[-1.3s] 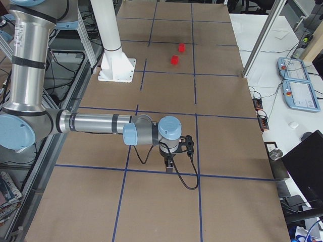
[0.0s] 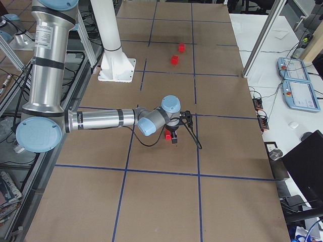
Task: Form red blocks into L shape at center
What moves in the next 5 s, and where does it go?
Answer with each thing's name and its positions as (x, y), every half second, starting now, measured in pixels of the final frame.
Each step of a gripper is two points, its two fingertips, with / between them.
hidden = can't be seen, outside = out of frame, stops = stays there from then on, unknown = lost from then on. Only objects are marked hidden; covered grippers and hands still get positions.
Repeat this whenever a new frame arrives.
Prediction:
red block: (169, 134) (170, 134) (170, 134) (171, 134) (175, 121) (176, 98) (175, 77) (172, 73) (168, 69) stops
robot's right gripper: (171, 128)/(174, 141) (170, 123)/(173, 136) (168, 127)/(170, 139) (166, 130)/(168, 142) (169, 124)/(170, 131) (175, 93)/(176, 99) (172, 72)/(172, 77) (168, 66)/(168, 71) (167, 69)/(166, 73) stops

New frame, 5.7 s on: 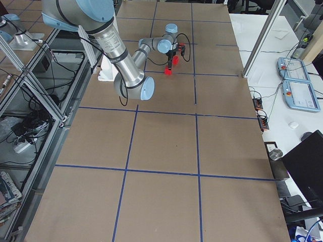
robot's left gripper: outside/(171, 1) outside/(172, 1) outside outside/(178, 0) (184, 3)/(182, 7) (184, 19)/(182, 22) (179, 39)/(177, 43) (175, 52)/(173, 57) (175, 57)/(174, 63) (175, 59)/(174, 64) (175, 61)/(174, 65)
robot's right gripper: (171, 63)/(170, 70) (188, 64)/(188, 72) (206, 88)/(209, 99) (203, 125)/(210, 138) (179, 159)/(184, 176) (160, 165)/(163, 183) stops

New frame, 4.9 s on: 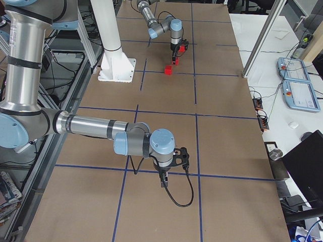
red block: (175, 60) (178, 63) (180, 67) (176, 70) stops
robot's left gripper: (175, 61)/(174, 65) (177, 61)/(177, 65) (180, 67)/(180, 71) (177, 70)/(176, 74) (175, 71)/(175, 75) (175, 71)/(174, 75) (175, 71)/(174, 75) (175, 71)/(174, 75) (175, 71)/(174, 75) (175, 69)/(174, 75) (177, 61)/(176, 68)

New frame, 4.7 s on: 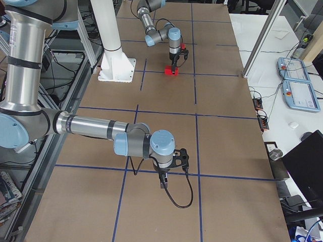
red block: (182, 47) (182, 47) (182, 47) (182, 47) (182, 47) (182, 47) (182, 47) (181, 47) (181, 48) (179, 52) (176, 57)
robot's left gripper: (175, 67)/(174, 74) (180, 53)/(178, 60) (186, 39)/(184, 45) (185, 40)/(183, 46) (182, 43)/(180, 49) (183, 46)/(180, 52) (182, 47)/(180, 52) (182, 49)/(182, 52) (178, 49)/(181, 52) (173, 54)/(179, 56) (173, 58)/(179, 59)

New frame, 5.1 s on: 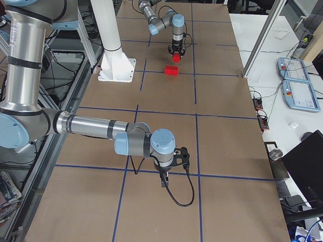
red block: (176, 57) (175, 60) (175, 62) (174, 65) (175, 65) stops
robot's left gripper: (173, 59)/(179, 60) (171, 64)/(177, 65) (171, 66)/(177, 67) (171, 67)/(177, 68) (171, 67)/(177, 68) (173, 67)/(179, 67) (173, 66)/(179, 67) (173, 67)/(179, 67) (173, 67)/(180, 68) (172, 66)/(181, 68) (171, 54)/(181, 57)

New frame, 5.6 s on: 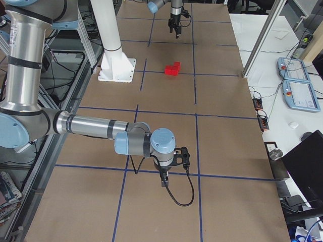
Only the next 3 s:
robot's left gripper: (171, 35)/(176, 40) (177, 17)/(178, 22) outside/(175, 3) outside stops
robot's right gripper: (163, 164)/(164, 182) (163, 163)/(165, 181) (168, 156)/(169, 174) stops

